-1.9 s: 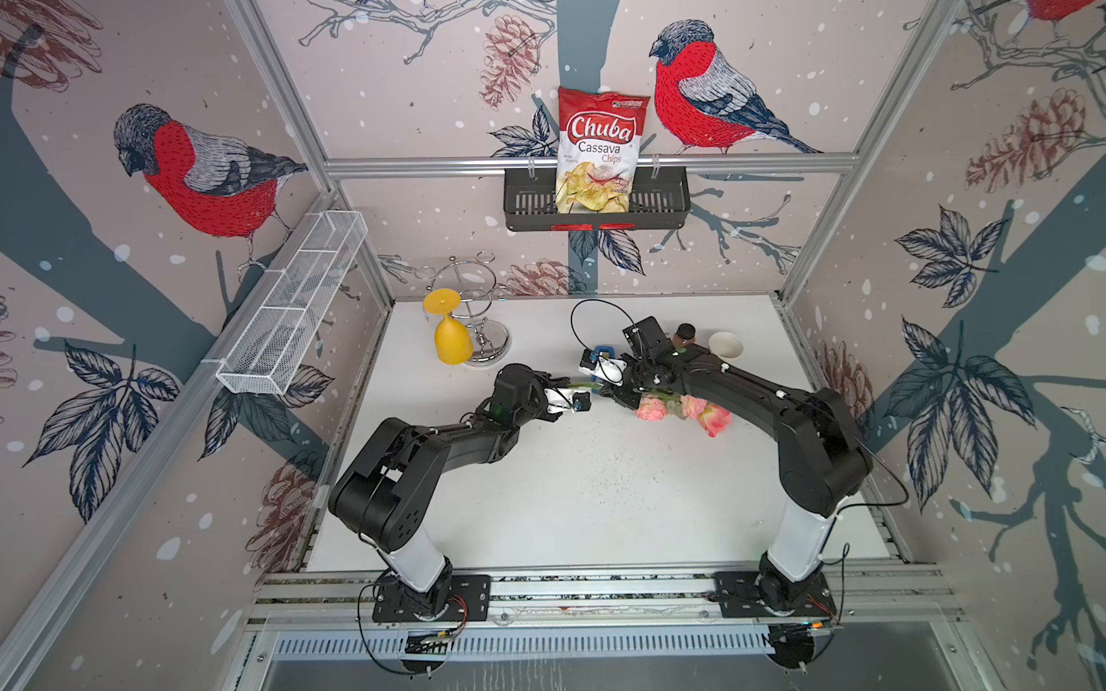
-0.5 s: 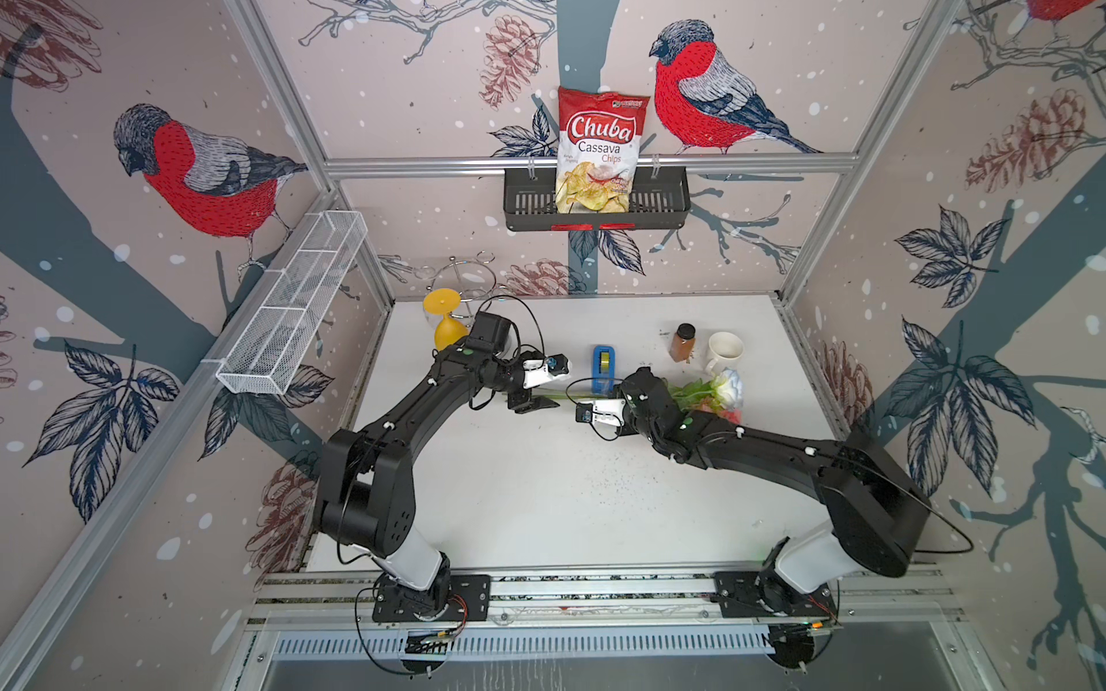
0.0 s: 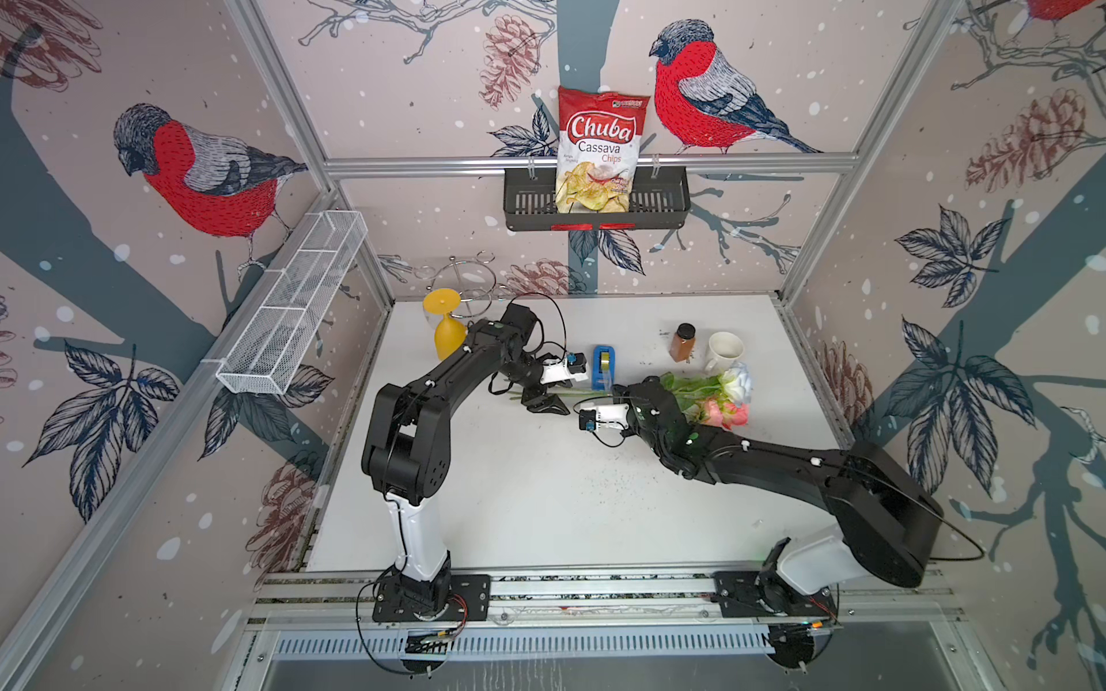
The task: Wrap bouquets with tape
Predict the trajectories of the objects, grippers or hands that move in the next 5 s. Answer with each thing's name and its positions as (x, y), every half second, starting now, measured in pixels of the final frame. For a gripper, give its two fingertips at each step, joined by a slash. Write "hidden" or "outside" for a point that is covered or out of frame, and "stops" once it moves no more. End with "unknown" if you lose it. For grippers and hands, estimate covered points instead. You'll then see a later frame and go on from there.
rose bouquet: (679, 396) (679, 396) (677, 409) (669, 434) (669, 440) (669, 444) (668, 444) (667, 444) (666, 441) (668, 446) (676, 445)
robot's left gripper: (571, 388)/(568, 413) (569, 399)/(569, 403) (564, 410)/(564, 413) (569, 418)/(569, 421) stops
robot's right gripper: (614, 390)/(614, 387) (605, 402)/(605, 389) (610, 390)/(629, 357) (611, 350)/(635, 335) (602, 376)/(620, 372) (604, 385)/(617, 384) (602, 389)/(611, 389) (605, 396)/(605, 396) (604, 398)/(604, 398) (603, 401)/(603, 401) (602, 373)/(613, 374)

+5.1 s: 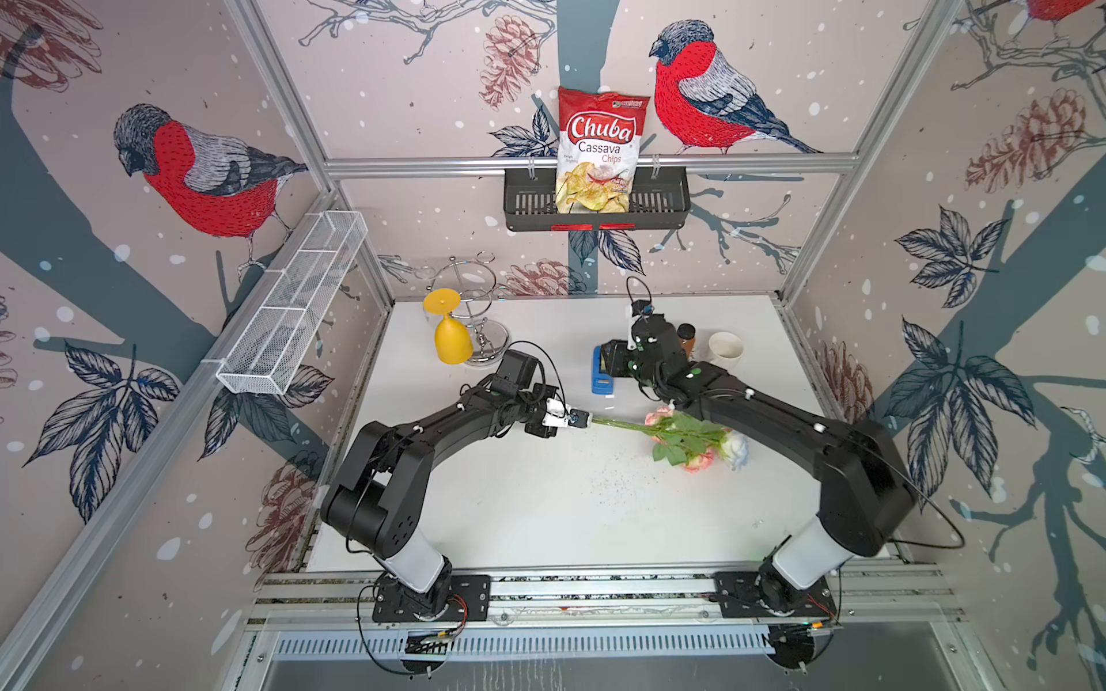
rose bouquet: (679, 439) (672, 371) (665, 309) (670, 292) (677, 285) (693, 288) (695, 288) (693, 282) (681, 285) (679, 299) (679, 295)
robot's left gripper: (575, 414)/(574, 416) (580, 385)/(580, 388) (565, 376)/(566, 379) (562, 371)/(564, 374) (571, 372)/(573, 375) (578, 374)/(580, 377) (578, 373)/(580, 376) (576, 369)/(578, 372) (571, 361)/(573, 364) stops
robot's right gripper: (602, 347)/(618, 348) (645, 335)/(680, 314) (657, 416)/(677, 385) (649, 404)/(673, 374) (628, 386)/(647, 354) (614, 377)/(630, 344) (620, 365)/(627, 351) (623, 364)/(624, 362) (624, 379)/(625, 378) (607, 366)/(608, 365) (590, 328)/(591, 327)

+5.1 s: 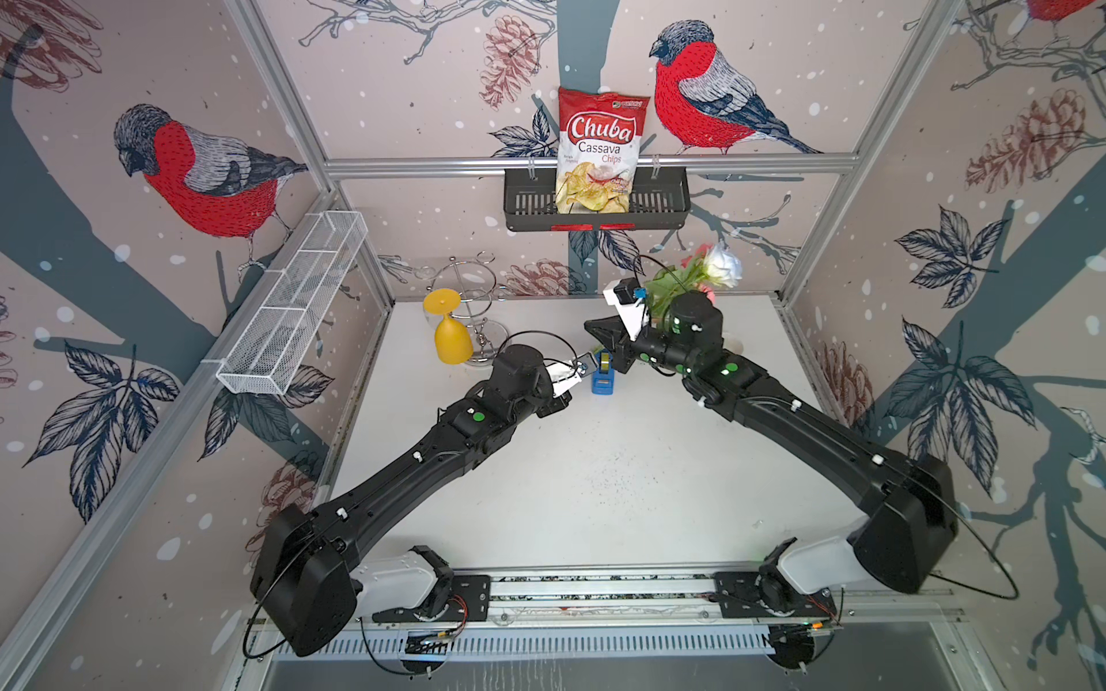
rose bouquet: (679, 294) (677, 330) (674, 366) (663, 342) (646, 262) (638, 238) (641, 233) (645, 219) (639, 218) (634, 217) (630, 205)
robot's left gripper: (567, 368)/(568, 370) (558, 366)/(559, 369) (570, 383)/(571, 386) (572, 386)/(573, 389) (573, 359)/(575, 361) (579, 348)/(582, 350) (581, 344)/(584, 346) (586, 344)/(592, 349) (599, 351)/(620, 381) (621, 374)/(623, 377) (594, 344)/(597, 346)
robot's right gripper: (585, 325)/(586, 324) (574, 327)/(587, 317) (576, 278)/(597, 264) (608, 263)/(635, 249) (638, 325)/(665, 321) (596, 297)/(612, 301) (588, 298)/(601, 302) (601, 300)/(604, 300) (610, 336)/(611, 334) (603, 342)/(605, 338) (607, 304)/(630, 295)

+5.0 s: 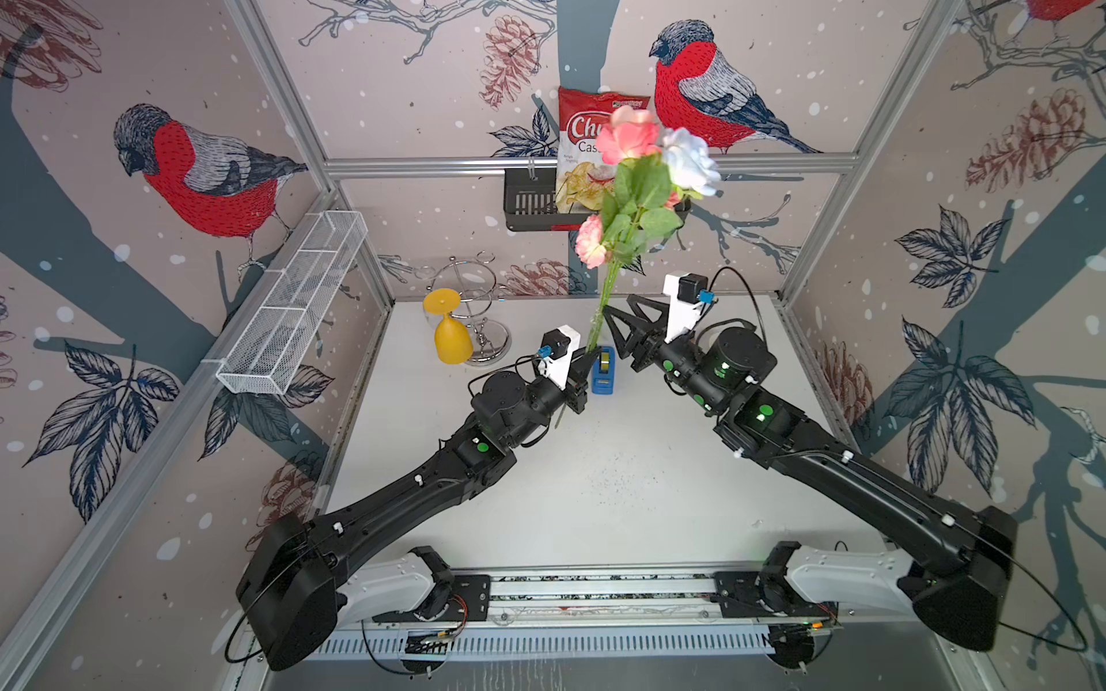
rose bouquet: (633, 206) (600, 198) (586, 196) (596, 195) (604, 197) (611, 200) (614, 204) (627, 208) (644, 209) (632, 202) (598, 190)
robot's left gripper: (596, 345)/(599, 347) (585, 338)/(588, 340) (582, 336)/(585, 338) (586, 339)/(589, 340) (586, 339)/(589, 340) (587, 342)/(590, 344) (586, 342)/(589, 344) (574, 329)/(595, 340) (606, 349)/(619, 369) (596, 335)/(598, 336) (582, 329)/(584, 330)
robot's right gripper: (607, 306)/(630, 297) (589, 299)/(611, 293) (588, 314)/(610, 307) (596, 323)/(618, 313) (577, 342)/(596, 326) (590, 306)/(609, 299) (579, 292)/(594, 288) (584, 296)/(587, 295) (591, 324)/(593, 321) (592, 315)/(624, 292) (595, 292)/(630, 279)

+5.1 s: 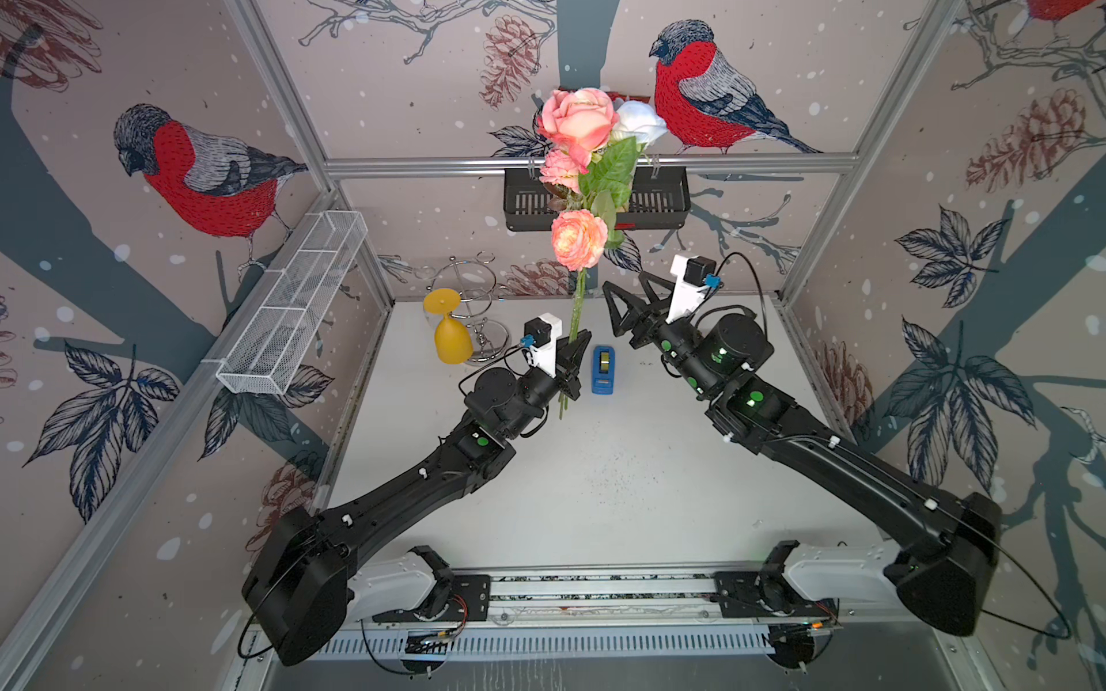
rose bouquet: (589, 187) (598, 185) (623, 205) (619, 202) (636, 217) (636, 222) (615, 204) (603, 194) stops
robot's left gripper: (587, 331)/(589, 333) (579, 324)/(582, 326) (582, 331)/(585, 333) (574, 323)/(586, 328) (600, 340)/(614, 358) (604, 342)/(606, 344) (582, 326)/(585, 327) (579, 320)/(582, 320) (573, 317)/(581, 320) (579, 327)/(600, 346) (588, 335)/(590, 337)
robot's right gripper: (606, 284)/(640, 275) (578, 308)/(604, 292) (571, 301)/(598, 290) (580, 291)/(582, 290) (595, 322)/(597, 320) (591, 310)/(594, 306) (579, 292)/(589, 288) (567, 295)/(579, 290) (566, 282)/(568, 282) (576, 307)/(578, 305) (577, 306)/(587, 298)

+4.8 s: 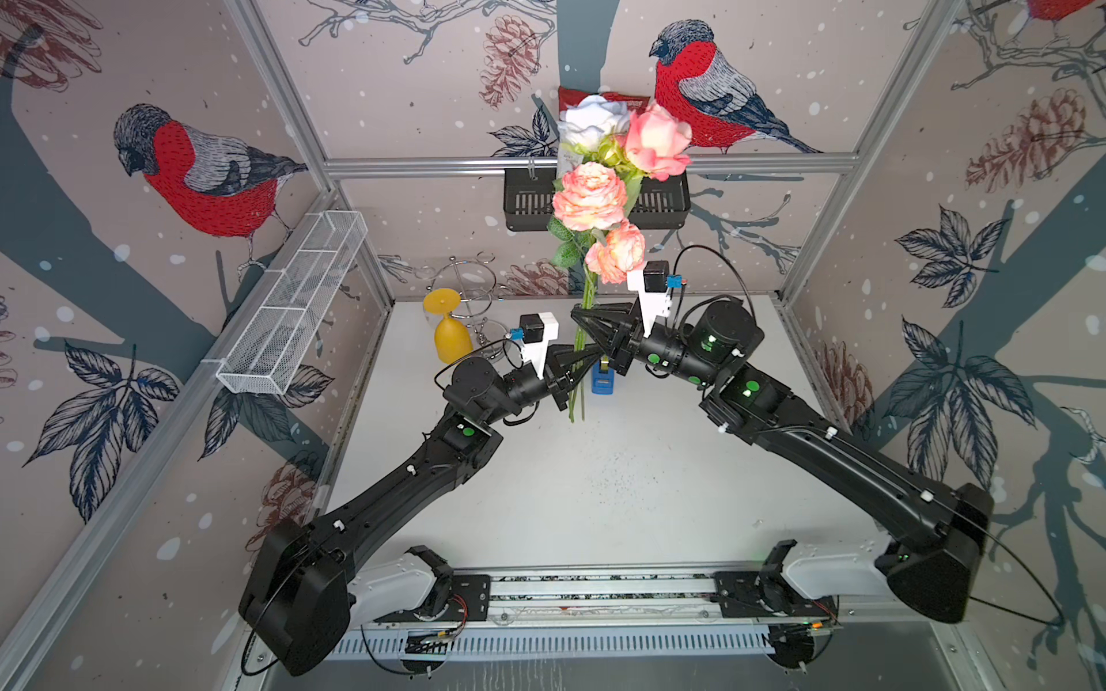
rose bouquet: (608, 199) (608, 193) (591, 188) (598, 190) (589, 189) (629, 238) (677, 340) (657, 375) (652, 387) stops
robot's left gripper: (600, 345)/(601, 346) (580, 330)/(582, 331) (572, 325)/(574, 326) (575, 327)/(578, 329) (568, 325)/(571, 326) (536, 336)/(576, 349) (493, 386)/(535, 390) (459, 409)/(506, 403) (440, 409)/(489, 401) (415, 409)/(462, 394) (413, 408)/(457, 393)
robot's right gripper: (573, 313)/(575, 310) (582, 291)/(597, 286) (586, 301)/(606, 293) (566, 283)/(584, 278) (557, 275)/(560, 274) (614, 309)/(618, 309) (662, 379)/(665, 380) (647, 400)/(649, 401) (638, 383)/(661, 387) (694, 380)/(736, 375) (757, 407)/(802, 424)

